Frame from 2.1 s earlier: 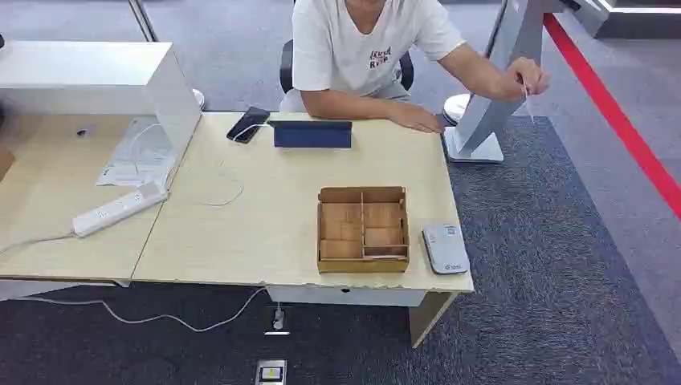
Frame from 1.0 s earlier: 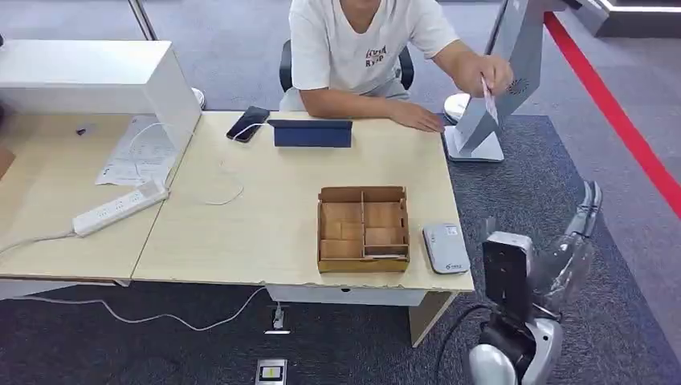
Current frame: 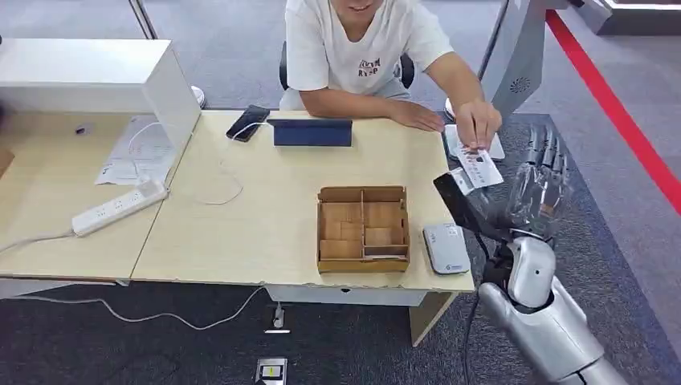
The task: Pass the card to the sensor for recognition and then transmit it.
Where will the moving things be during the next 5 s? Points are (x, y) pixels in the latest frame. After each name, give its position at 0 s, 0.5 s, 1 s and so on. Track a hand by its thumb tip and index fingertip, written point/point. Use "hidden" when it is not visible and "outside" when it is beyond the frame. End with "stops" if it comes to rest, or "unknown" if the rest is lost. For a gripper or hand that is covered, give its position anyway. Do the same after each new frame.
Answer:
printed ID card: (479, 166) (491, 173) (495, 164) (490, 180) (476, 202) (463, 214) (459, 225) (462, 235) (465, 240) (466, 236) (470, 225)
robot hand: (478, 191)/(533, 127) (486, 197)/(533, 131) (502, 173)/(512, 158) (491, 187)/(490, 169) (473, 208)/(475, 191) (461, 221)/(456, 210) (457, 232)/(454, 222) (462, 243)/(459, 234) (465, 247)/(461, 240) (466, 243)/(463, 235) (467, 234)/(468, 222)
human hand on the left: (431, 113)/(444, 127) (431, 113)/(444, 127) (431, 113)/(444, 126) (422, 108)/(431, 120) (373, 85)/(373, 97) (293, 81)/(287, 95) (296, 85)/(290, 99) stops
human hand on the right: (465, 144)/(475, 150) (475, 151)/(488, 158) (476, 146)/(485, 152) (434, 134)/(427, 145) (413, 120)/(421, 131) (406, 121)/(425, 134) (405, 122)/(424, 136) (405, 122)/(424, 136) (405, 122)/(424, 136) (408, 121)/(426, 134) (413, 119)/(434, 129)

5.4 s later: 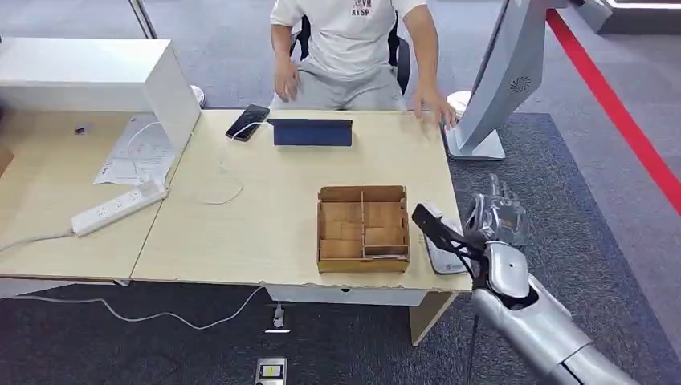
printed ID card: (472, 216) (463, 175) (455, 143) hidden hidden hidden (412, 146) stops
robot hand: (468, 227)/(471, 212) (459, 185)/(461, 169) (447, 151)/(448, 132) (418, 148)/(419, 124) (393, 155)/(395, 122) (384, 202)/(384, 147) (376, 248)/(373, 173) (372, 280)/(373, 207) (375, 281)/(378, 217) (373, 267)/(377, 204) (371, 255)/(378, 194)
human hand on the right: (417, 117)/(439, 126) (422, 119)/(441, 134) (423, 121)/(438, 140) (410, 118)/(422, 137) (402, 118)/(412, 135) (410, 128)/(423, 142) (419, 138)/(434, 149) (421, 143)/(437, 152) stops

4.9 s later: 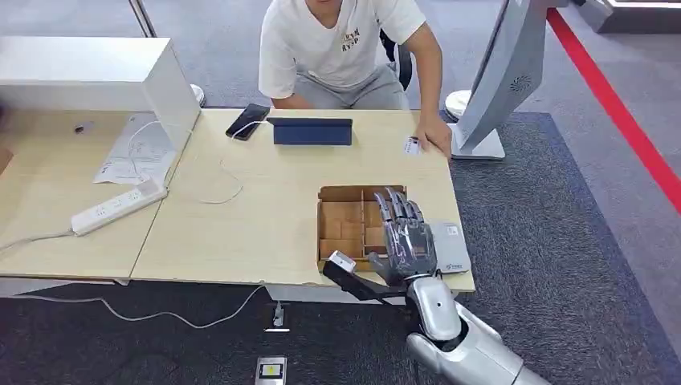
robot hand: (371, 255)/(377, 194) (370, 253)/(382, 194) (359, 230)/(375, 167) (366, 244)/(378, 182) (373, 259)/(382, 197) (380, 273)/(385, 213) (381, 273)/(383, 214) (382, 274)/(382, 216) (386, 273)/(387, 218) (387, 272)/(387, 218) (385, 267)/(382, 227)

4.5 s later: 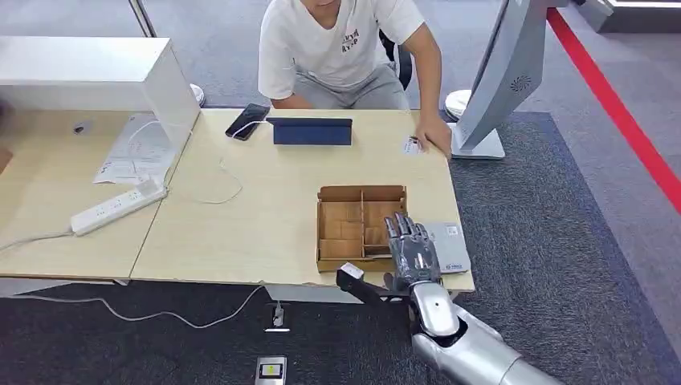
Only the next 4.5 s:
white card: (385, 256) (385, 256) (386, 246) (390, 241) (400, 215) (407, 190) (412, 167) (416, 144) (418, 130) hidden
robot hand: (387, 272)/(387, 218) (385, 267)/(382, 227) (387, 254)/(384, 238) (394, 247)/(392, 231) (403, 219)/(401, 203) (408, 193)/(405, 177) (412, 170)/(411, 153) (416, 148)/(416, 128) (417, 128)/(416, 98) (415, 120)/(411, 74)
human hand on the right: (424, 148)/(439, 153) (424, 148)/(439, 153) (424, 148)/(439, 153) (423, 147)/(439, 153) (416, 137)/(437, 146) (392, 106)/(426, 120) (394, 118)/(421, 127) (397, 131)/(416, 134) (404, 129)/(418, 133) (413, 116)/(425, 126)

